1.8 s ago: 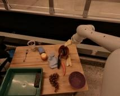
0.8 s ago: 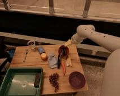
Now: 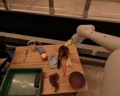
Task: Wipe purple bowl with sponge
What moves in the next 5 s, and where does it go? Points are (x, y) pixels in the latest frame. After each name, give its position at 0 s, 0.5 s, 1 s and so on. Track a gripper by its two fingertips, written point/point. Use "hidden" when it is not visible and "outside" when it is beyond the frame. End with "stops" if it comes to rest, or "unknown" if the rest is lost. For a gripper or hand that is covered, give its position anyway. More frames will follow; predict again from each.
robot's right gripper: (67, 45)/(77, 44) (67, 46)/(77, 44) (61, 45)/(71, 42) (49, 45)/(59, 41) (49, 45)/(59, 41) (46, 47)/(55, 43) (40, 48)/(49, 44) (40, 48)/(49, 44) (38, 51)/(47, 47) (37, 53)/(45, 49) (38, 53)/(46, 49)

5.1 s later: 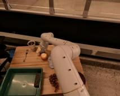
blue sponge: (42, 51) (41, 50) (44, 50) (48, 50) (51, 50) (56, 53) (56, 54) (60, 57) (68, 62) (70, 64) (72, 65)
robot's right gripper: (39, 53)/(46, 50) (41, 52)/(44, 51) (43, 50)/(43, 50) (47, 49)/(48, 49) (56, 53)/(56, 53) (60, 56)/(60, 56) (60, 56)/(60, 56) (63, 59)/(64, 59) (71, 66)/(72, 66) (73, 67)/(73, 67) (75, 68)/(75, 68)

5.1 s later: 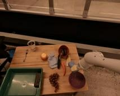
blue sponge: (73, 65) (75, 69) (77, 73) (79, 76) (77, 74) (72, 73) (74, 72) (77, 70) (72, 69) (76, 70) (79, 68)
purple bowl: (77, 80) (78, 79) (78, 79) (79, 79) (78, 77) (74, 74) (74, 74) (77, 74) (77, 72) stops
robot's right gripper: (76, 69)/(76, 69) (79, 71)/(80, 71) (80, 77)/(81, 77) (82, 81)/(83, 81) (80, 78)/(81, 78) (73, 76)/(74, 75) (77, 77)/(77, 77) (79, 74)/(80, 73) (74, 72)/(74, 72) (79, 74)/(80, 74) (82, 72)/(83, 72)

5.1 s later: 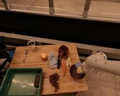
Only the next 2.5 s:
blue sponge: (79, 67) (76, 66) (79, 66) (80, 66) (76, 67) (78, 71)
robot's right gripper: (82, 71)/(83, 71) (80, 70)/(80, 70) (81, 74)/(82, 74) (83, 70)/(84, 70) (78, 72)/(78, 71) (82, 75)/(83, 75)

